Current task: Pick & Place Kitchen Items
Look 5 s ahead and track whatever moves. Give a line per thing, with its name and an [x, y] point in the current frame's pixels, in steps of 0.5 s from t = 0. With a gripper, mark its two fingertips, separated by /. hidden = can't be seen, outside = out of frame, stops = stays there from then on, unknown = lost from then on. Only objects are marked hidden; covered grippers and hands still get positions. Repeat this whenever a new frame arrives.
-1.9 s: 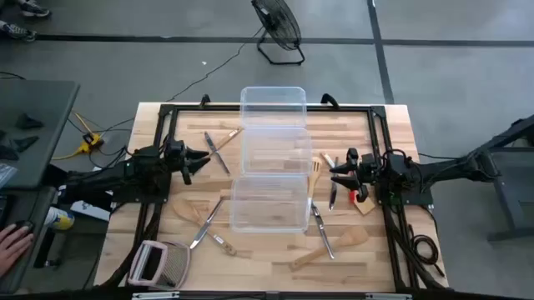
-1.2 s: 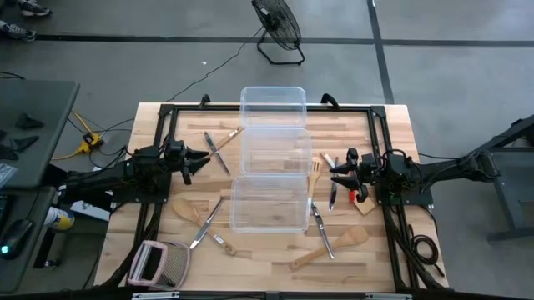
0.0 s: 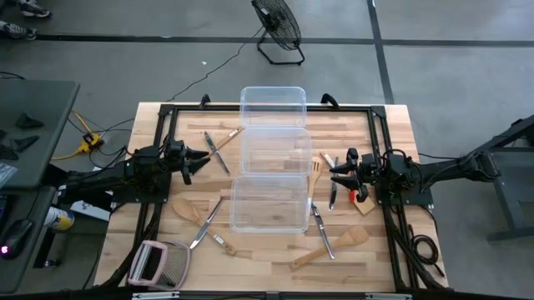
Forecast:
robot's right gripper: [330, 177]/[329, 171] [330, 177]/[329, 171] [330, 177]/[329, 171] [330, 177]/[329, 171] [330, 176]/[329, 172] [336, 194]/[333, 193] [340, 199]/[340, 198] [338, 212]/[339, 210] [336, 218]/[339, 216] [330, 232]/[332, 230] [325, 235]/[333, 229]

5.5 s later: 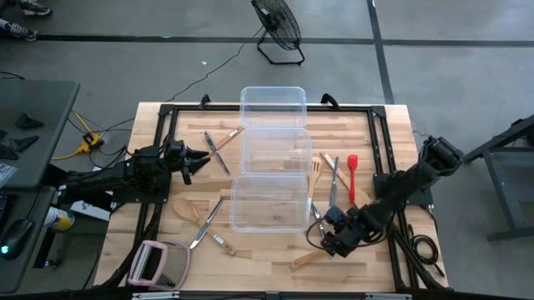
metal table knife: [321, 228] [321, 228] [321, 228] [322, 228] [322, 227] [322, 227] [322, 227] [323, 224] [329, 216] [336, 201] [328, 185]
robot's right gripper: [326, 238]/[334, 230] [321, 235]/[330, 229] [320, 237]/[329, 231] [323, 238]/[330, 233] [326, 245]/[331, 240] [326, 239]/[330, 236] [328, 237]/[329, 237] [330, 236]/[331, 235] [337, 231]/[338, 230] [344, 219]/[345, 219] [340, 198]/[341, 197]

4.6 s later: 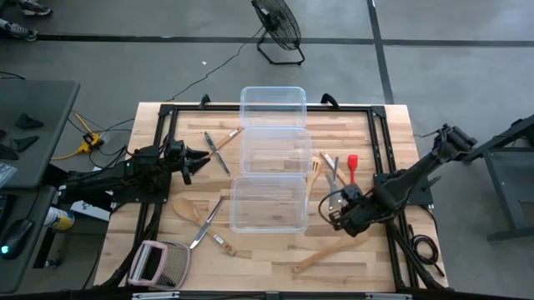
metal table knife: [338, 197] [326, 182] [302, 189] [278, 192] [272, 194] [270, 196] [270, 193] [271, 193] [272, 199] stops
robot's right gripper: [345, 215]/[346, 214] [338, 196]/[338, 195] [314, 202]/[314, 201] [290, 205]/[290, 204] [283, 209]/[283, 208] [283, 206]/[283, 205] [285, 202]/[285, 201] [285, 202]/[285, 201] [285, 207]/[286, 206] [284, 210]/[284, 209] [284, 212]/[284, 210]

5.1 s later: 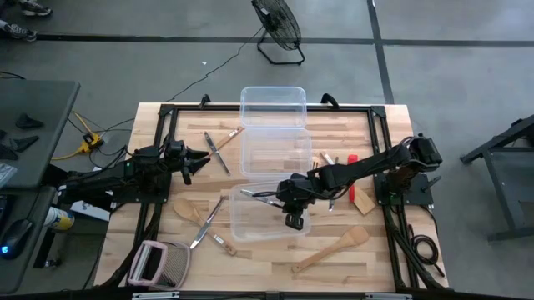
metal table knife: [270, 202] [272, 223] stops
robot's right gripper: [284, 212]/[284, 210] [284, 214]/[285, 211] [296, 183]/[302, 176] [335, 161]/[345, 157] [334, 170]/[344, 167] [334, 171]/[344, 171] [330, 178]/[340, 179] stops

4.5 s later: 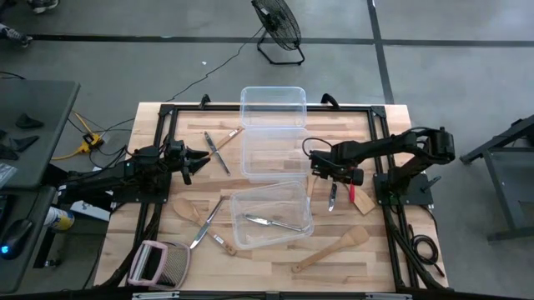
metal table knife: [334, 184] [333, 184] [333, 184] [333, 184] [335, 183] [338, 180] [340, 174] [342, 167] [341, 159] [329, 156] [307, 168]
robot's right gripper: [329, 178]/[339, 180] [330, 178]/[340, 181] [333, 178]/[338, 180] [335, 179]/[336, 179] [336, 178]/[337, 178] [338, 174]/[339, 174] [342, 169]/[343, 169] [345, 164]/[346, 163] [340, 155]/[340, 155] [326, 155]/[327, 154] [301, 165]/[301, 164]

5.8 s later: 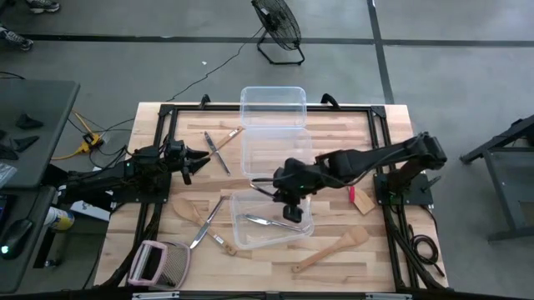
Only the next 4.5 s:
metal table knife: [275, 197] [275, 209] stops
clear plastic container: [271, 215] [271, 215] [272, 212] [274, 209] [275, 205] stops
robot's right gripper: [275, 198]/[275, 198] [272, 211]/[272, 210] [269, 207]/[270, 207] [274, 197]/[274, 196] [273, 197]/[273, 193] [271, 185]/[274, 176] [303, 155]/[310, 146] [326, 146]/[337, 143] [335, 154]/[347, 155] [348, 170]/[360, 173]

